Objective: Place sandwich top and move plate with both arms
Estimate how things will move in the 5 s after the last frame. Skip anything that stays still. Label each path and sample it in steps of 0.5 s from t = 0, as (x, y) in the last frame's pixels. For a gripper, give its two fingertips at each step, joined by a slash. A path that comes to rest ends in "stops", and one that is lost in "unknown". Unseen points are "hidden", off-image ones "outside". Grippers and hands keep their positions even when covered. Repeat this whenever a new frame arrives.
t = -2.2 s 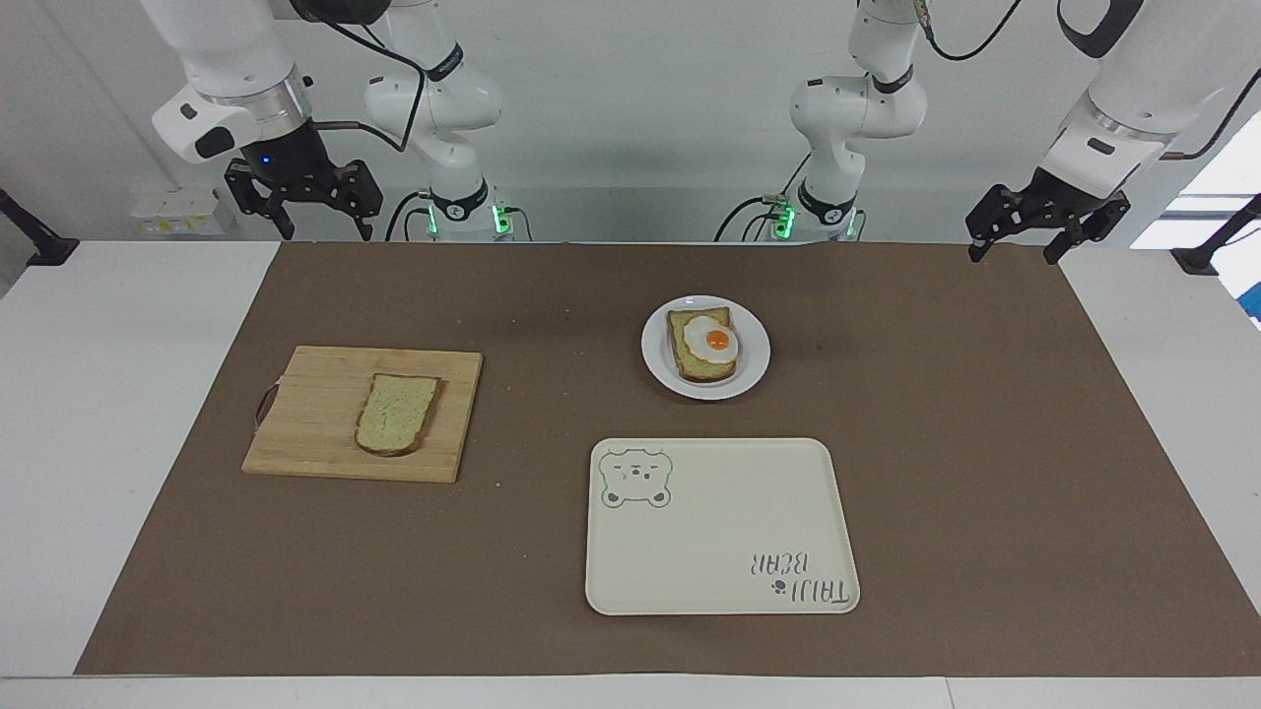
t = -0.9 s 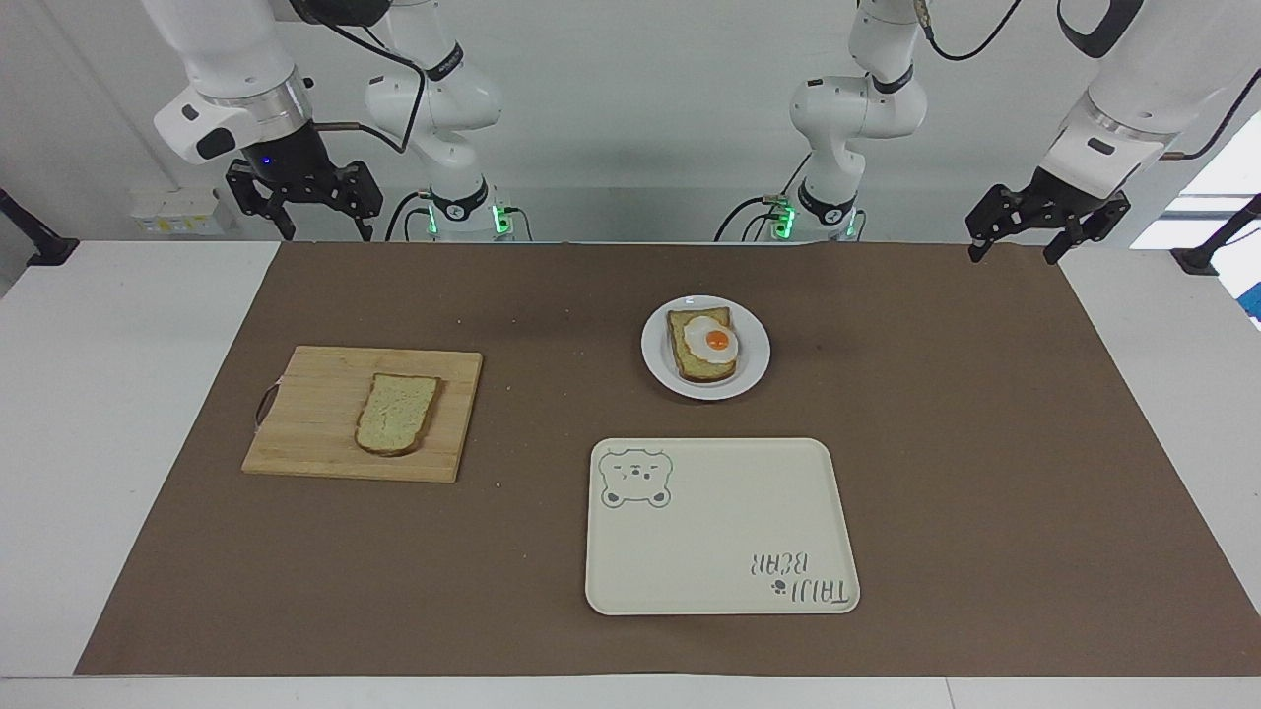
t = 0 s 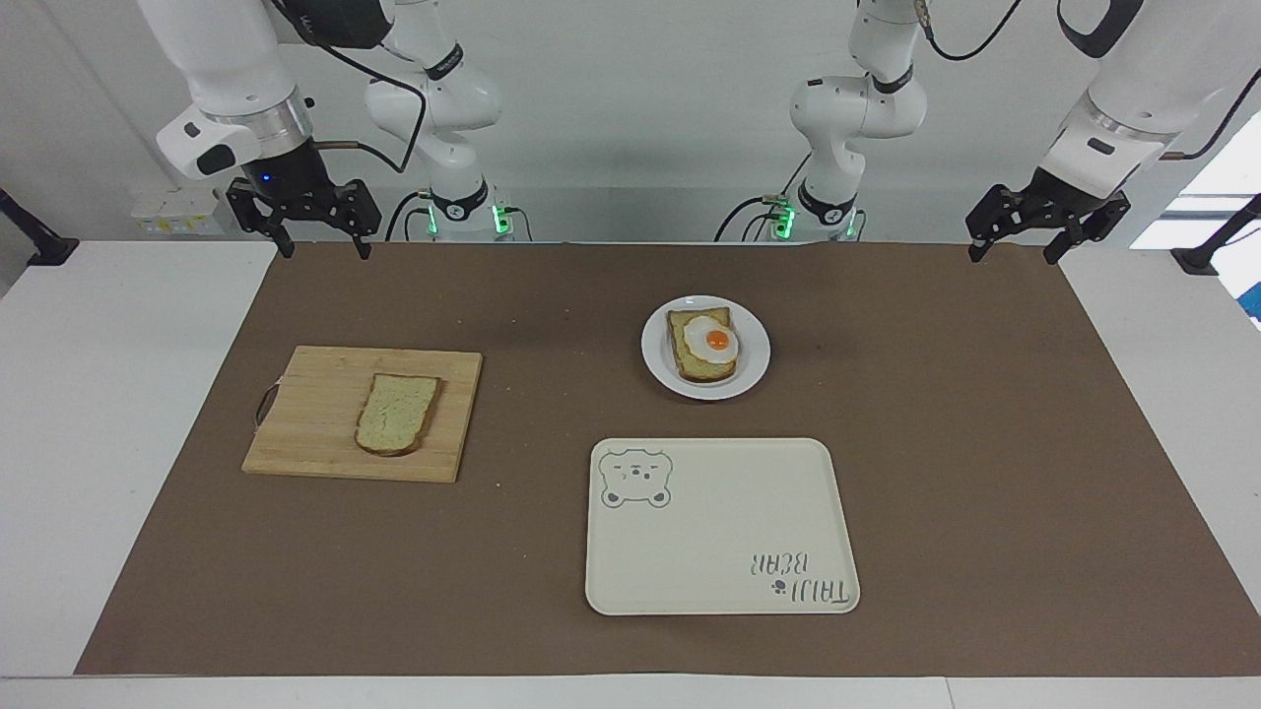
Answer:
plain bread slice: (398, 414) (398, 414) (398, 414) (398, 414) (398, 414) (398, 414) (398, 414) (398, 414) (401, 414) (436, 386) (503, 362)
robot's right gripper: (292, 252)/(363, 253) (287, 274)/(357, 275) (297, 319)/(362, 316) (319, 377)/(381, 371) (334, 391)/(389, 386) (346, 404)/(396, 399) (348, 412)/(389, 406) (367, 412)/(380, 411) (371, 410)/(375, 410) (384, 379)/(389, 377) (461, 363)/(466, 362)

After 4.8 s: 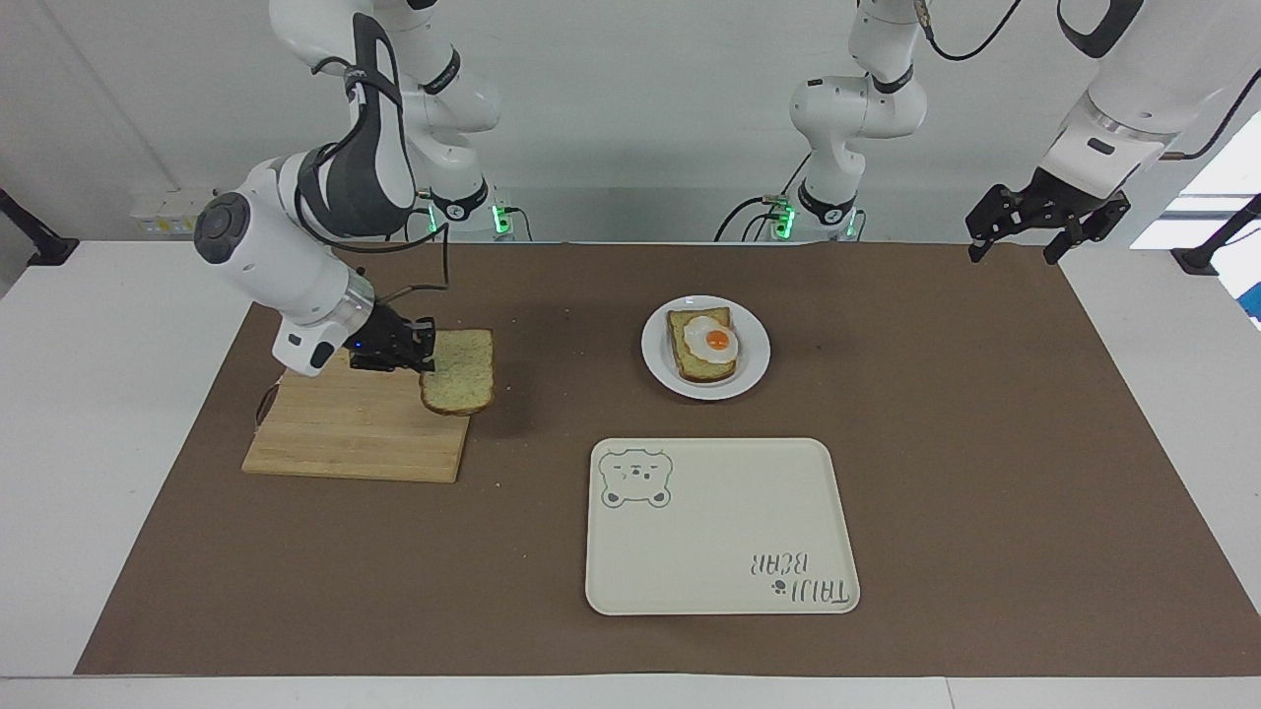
plain bread slice: (457, 370) (552, 354) (626, 338) (699, 334) (706, 336) (704, 338) (698, 340) stops
robot's left gripper: (977, 256)/(1047, 257) (977, 256)/(1047, 257) (977, 256)/(1047, 257) (977, 256)/(1047, 257) (977, 256)/(1047, 257) (977, 256)/(1047, 257) (937, 264)/(1000, 271) (867, 300)/(915, 311) (824, 319)/(865, 336) (765, 327)/(801, 348) (744, 329)/(769, 343)
robot's right gripper: (424, 369)/(429, 368) (520, 352)/(524, 350) (599, 334)/(603, 332) (668, 330)/(672, 329) (676, 328)/(681, 326) (674, 336)/(678, 335) (651, 347)/(679, 339) (555, 374)/(609, 364) (469, 365)/(530, 361) (426, 324)/(494, 322) (369, 298)/(440, 300)

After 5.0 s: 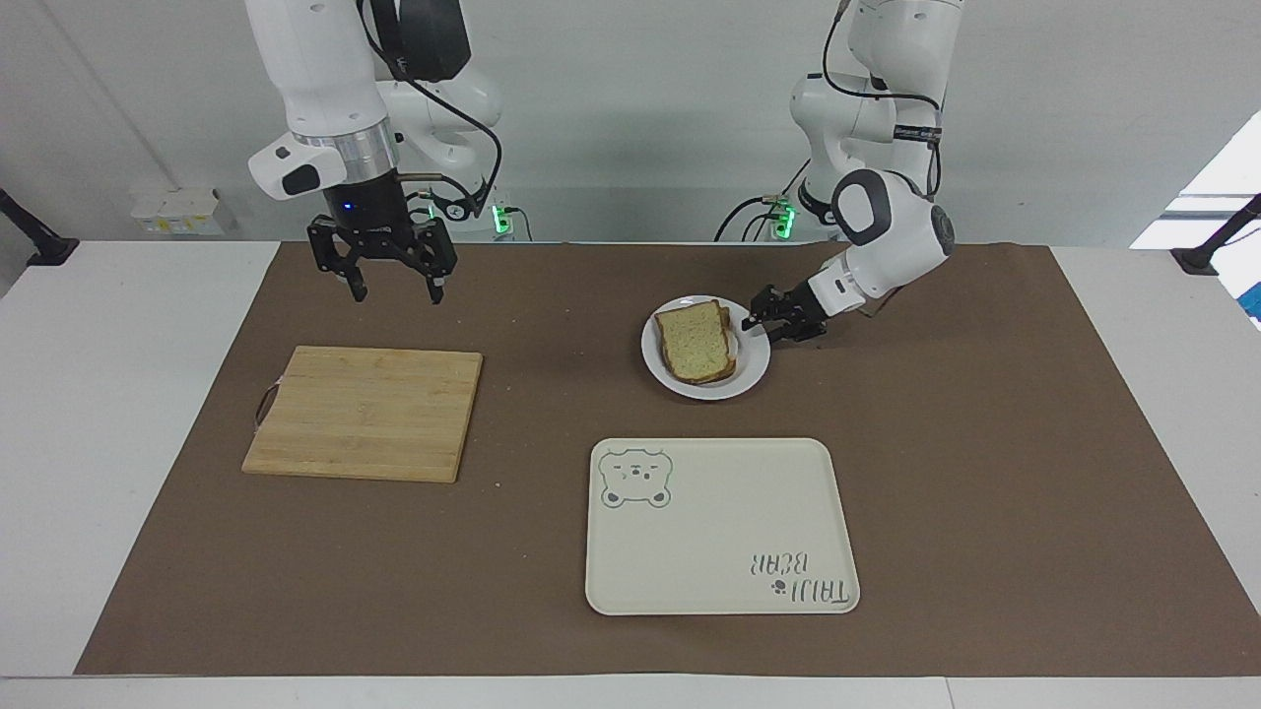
plain bread slice: (694, 341) (692, 339) (688, 330) (693, 336) (717, 349) (737, 381) (740, 435) (721, 492) (701, 513) stops
round white plate: (705, 347) (705, 346) (702, 341) (709, 346) (734, 359) (756, 391) (760, 445) (742, 501) (720, 521) stops
toast with fried egg: (703, 345) (703, 343) (700, 337) (707, 342) (731, 355) (751, 387) (754, 440) (737, 495) (716, 515) stops
robot's left gripper: (744, 329)/(767, 343) (737, 330)/(755, 341) (738, 335)/(742, 338) (751, 336)/(754, 338) (776, 346)/(778, 348) (802, 376)/(804, 378) (816, 428)/(818, 430) (795, 486)/(797, 487) (768, 492)/(776, 495) (822, 458)/(852, 463) (885, 425)/(939, 426)
robot's right gripper: (363, 296)/(434, 299) (284, 248)/(353, 258) (240, 218)/(305, 230) (266, 210)/(333, 220) (318, 215)/(388, 218) (293, 238)/(365, 237) stops

